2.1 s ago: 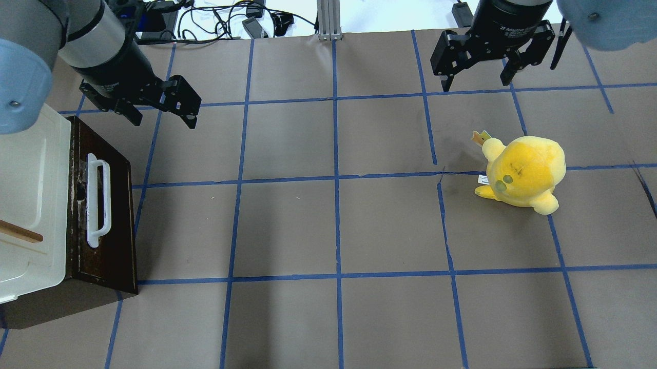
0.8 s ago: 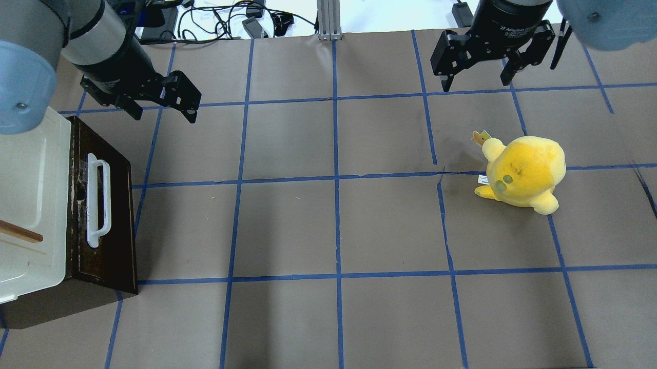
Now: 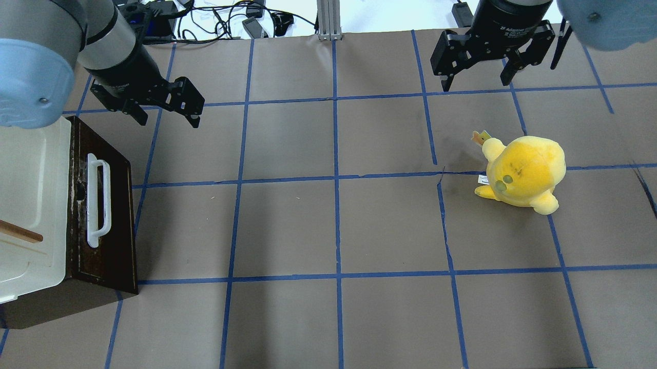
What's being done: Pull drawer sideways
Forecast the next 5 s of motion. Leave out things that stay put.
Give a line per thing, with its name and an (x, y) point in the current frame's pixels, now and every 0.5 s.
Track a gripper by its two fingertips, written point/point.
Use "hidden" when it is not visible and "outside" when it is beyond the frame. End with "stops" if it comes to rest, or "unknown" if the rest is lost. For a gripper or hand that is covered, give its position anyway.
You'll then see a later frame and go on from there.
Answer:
robot's left gripper: (148, 121)/(196, 123) (140, 128)/(189, 128) (132, 139)/(182, 142) (130, 152)/(177, 154) (123, 159)/(168, 163) (112, 166)/(155, 169) (107, 169)/(150, 171) (104, 175)/(147, 175) (104, 184)/(144, 183) (105, 189)/(142, 188) (102, 192)/(139, 191)

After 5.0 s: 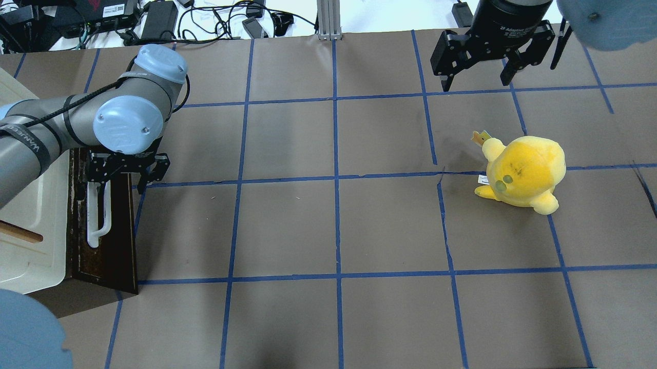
wooden drawer with white handle: (45, 210) (45, 210) (46, 210) (46, 210) (46, 210) (46, 210) (46, 210) (47, 210) (49, 209) (52, 209) (60, 207)
robot's left gripper: (102, 192)/(139, 191) (103, 196)/(136, 195) (100, 196)/(133, 195) (102, 195)/(128, 195) (103, 196)/(122, 196) (99, 195)/(117, 195) (103, 195)/(111, 195) (103, 194)/(111, 194) (105, 192)/(113, 192) (108, 191)/(116, 191) (117, 190)/(125, 190)

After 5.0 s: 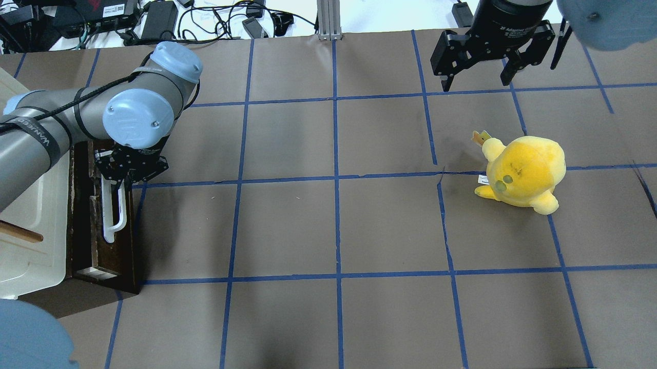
wooden drawer with white handle: (60, 207) (66, 206) (73, 205) (80, 204) (90, 202) (98, 201) (106, 199) (114, 198) (120, 197) stops
robot's left gripper: (117, 190)/(125, 190) (124, 187)/(131, 188) (132, 185)/(140, 186) (140, 184)/(147, 184) (147, 181)/(155, 182) (153, 180)/(161, 180) (165, 178)/(172, 178) (172, 177)/(179, 177) (177, 174)/(185, 174) (181, 173)/(189, 173) (168, 167)/(202, 166)

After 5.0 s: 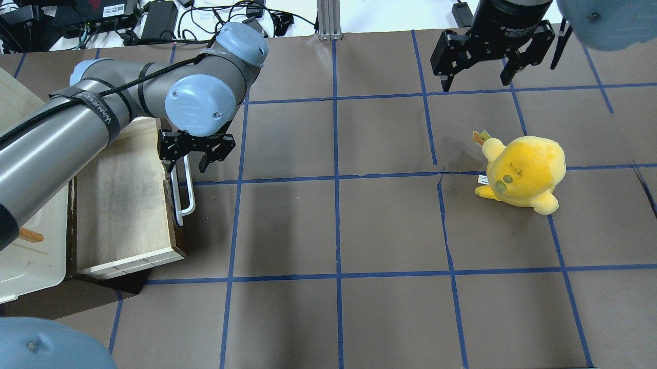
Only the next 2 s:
robot's left gripper: (168, 167)/(201, 167) (173, 144)/(218, 140) (170, 101)/(222, 99) (145, 87)/(200, 88) (124, 104)/(175, 107)

